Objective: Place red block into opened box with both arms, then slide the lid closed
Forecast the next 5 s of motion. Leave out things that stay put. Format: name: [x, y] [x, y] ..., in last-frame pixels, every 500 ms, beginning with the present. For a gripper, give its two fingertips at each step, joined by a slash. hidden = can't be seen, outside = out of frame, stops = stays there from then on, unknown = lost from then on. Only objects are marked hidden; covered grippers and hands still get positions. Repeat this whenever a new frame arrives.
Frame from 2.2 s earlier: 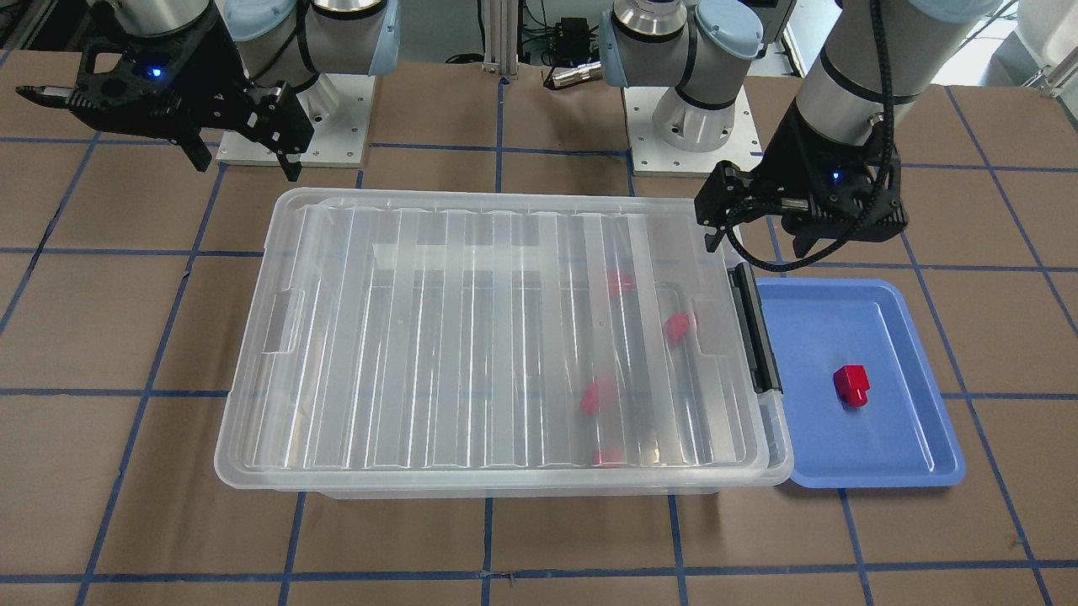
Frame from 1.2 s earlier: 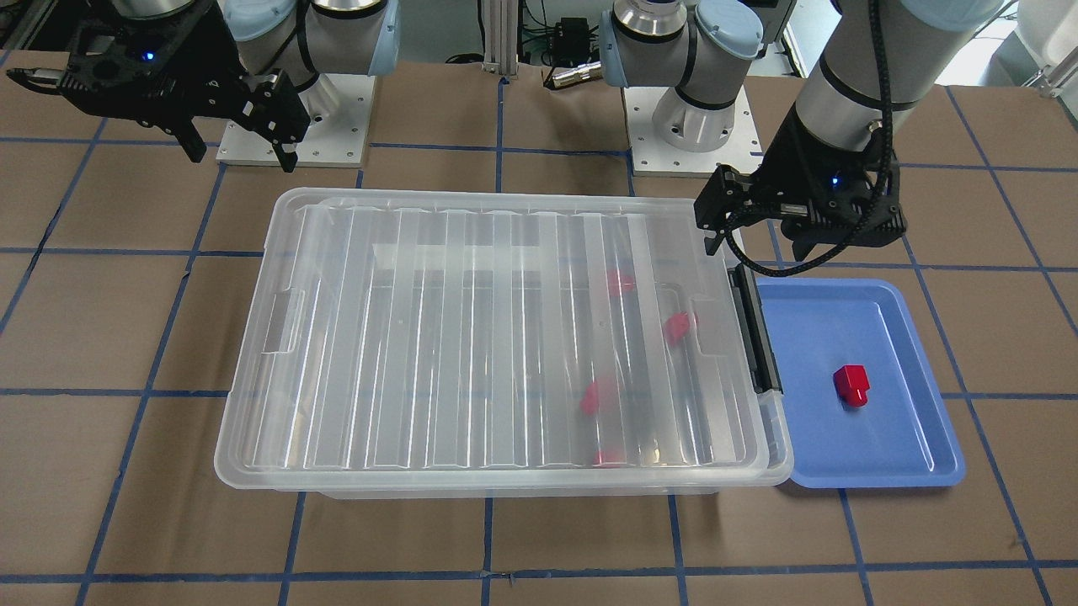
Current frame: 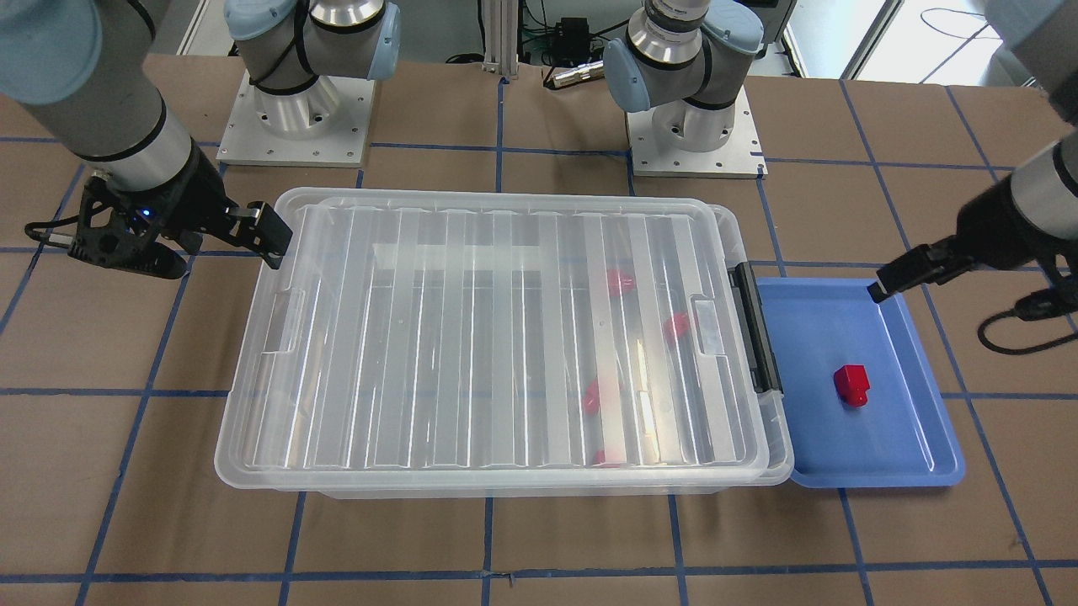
clear plastic lid: [495, 333] [492, 333] [490, 333] [487, 333] [454, 333] [419, 333] [392, 333] [367, 333] stops
red block: [852, 385] [853, 387] [853, 388] [854, 389] [856, 389] [858, 389] [873, 370] [878, 352] [723, 326] [685, 335] [676, 344]
robot's left gripper: [927, 279]/[868, 295] [941, 352]/[891, 364] [910, 383]/[858, 380] [886, 389]/[833, 383] [879, 382]/[827, 377] [863, 383]/[834, 380] [893, 380]/[871, 378] [875, 344]/[850, 341] [727, 313]/[701, 314] [670, 325]/[646, 327] [678, 331]/[655, 333]
robot's right gripper: [276, 261]/[201, 247] [279, 289]/[208, 277] [281, 306]/[213, 294] [260, 312]/[192, 299] [227, 313]/[158, 302] [189, 312]/[116, 303] [151, 311]/[76, 304] [134, 314]/[58, 307] [128, 316]/[51, 309] [122, 312]/[43, 305] [97, 272]/[10, 262]

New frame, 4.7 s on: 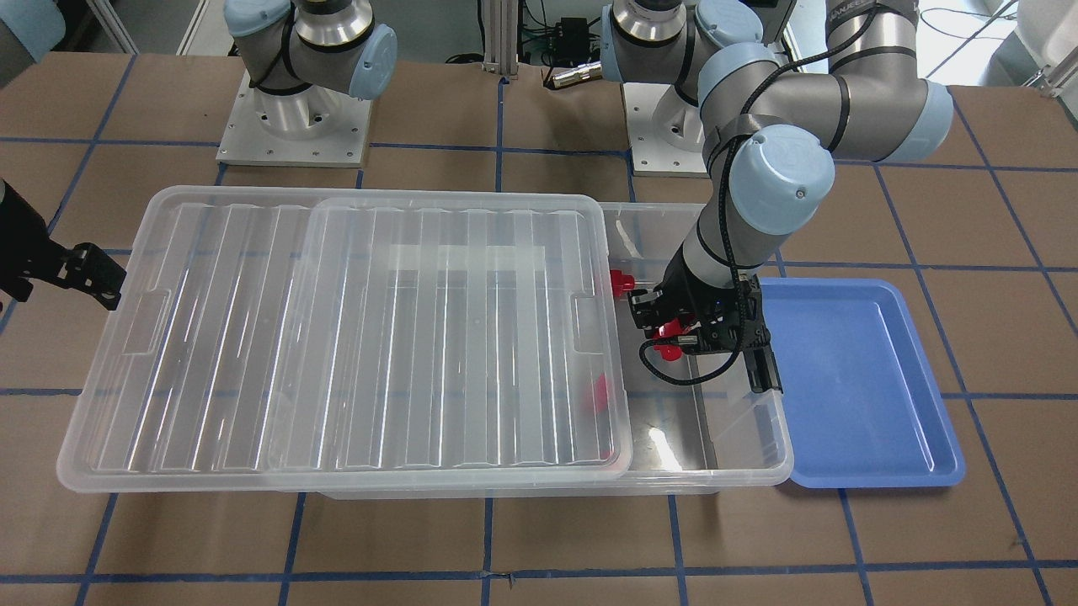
clear plastic lid: [359, 333] [359, 333] [361, 333] [363, 333] [364, 333] [364, 333] [364, 333] [364, 333] [364, 333] [366, 333] [385, 335]
red block: [670, 340] [679, 348] [671, 351] [660, 355] stops
robot's left gripper: [671, 330]/[648, 331] [682, 337]/[660, 339] [670, 349]/[648, 351] [662, 348]/[639, 350] [690, 348]/[633, 351] [716, 323]/[650, 326] [774, 234]/[695, 239] [797, 199]/[712, 199] stops
robot's right gripper: [113, 303]/[31, 295] [89, 255]/outside [87, 255]/outside [87, 265]/[1, 255] [83, 270]/outside [84, 275]/[0, 266] [69, 279]/outside [76, 308]/outside [103, 312]/[30, 304] [116, 311]/[42, 303] [136, 314]/[62, 304]

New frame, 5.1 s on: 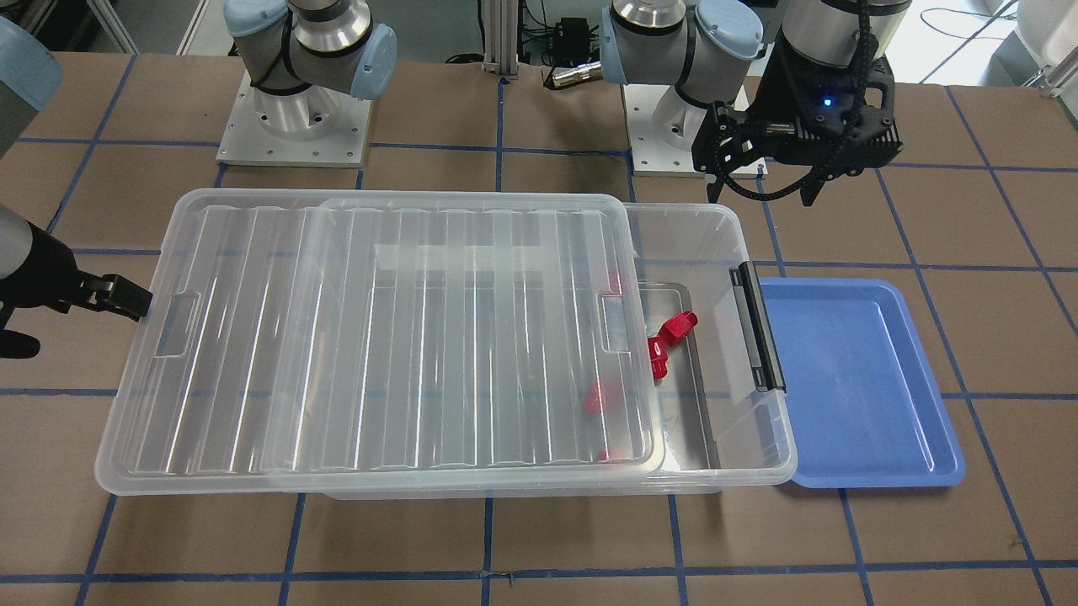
clear plastic lid: [389, 335] [433, 335] [467, 335] [492, 335] stops
robot's right gripper: [142, 315]/[69, 305] [184, 318]/[112, 305] [221, 320]/[150, 304] [242, 320]/[171, 304] [243, 320]/[172, 303] [224, 279]/[147, 262] [252, 195]/[171, 179] [283, 181]/[203, 169] [289, 182]/[209, 172] [287, 180]/[208, 169] [282, 179]/[201, 168]

